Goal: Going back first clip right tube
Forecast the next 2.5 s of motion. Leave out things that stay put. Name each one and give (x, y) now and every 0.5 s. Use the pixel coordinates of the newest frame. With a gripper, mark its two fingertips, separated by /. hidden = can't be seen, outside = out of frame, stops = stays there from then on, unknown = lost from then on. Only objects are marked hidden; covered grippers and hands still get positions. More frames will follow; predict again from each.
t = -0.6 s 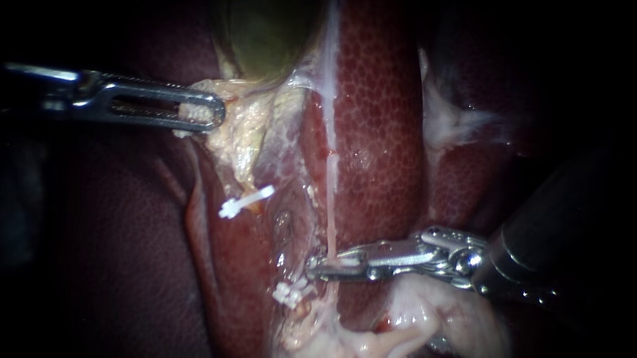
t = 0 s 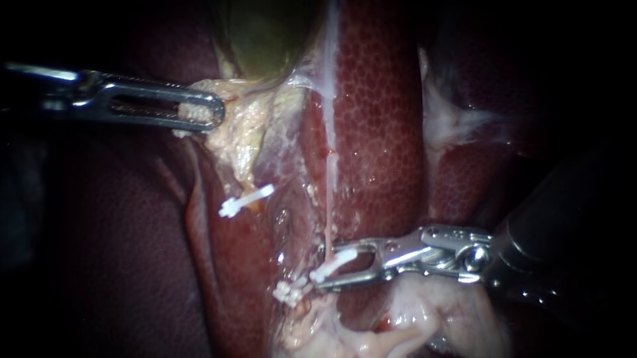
green gallbladder with pale neck: (255, 78) (255, 78) (255, 78) (255, 78) (261, 81) (268, 84)
left gripper: (225, 115)/(223, 106) (224, 115)/(222, 106) (224, 116)/(222, 107) (225, 116)/(223, 107) (246, 127)/(245, 117) (267, 138)/(266, 127)
right gripper: (320, 251)/(314, 287) (338, 237)/(327, 279) (355, 214)/(350, 265) (371, 191)/(372, 251) (376, 183)/(378, 245) (380, 176)/(384, 240)

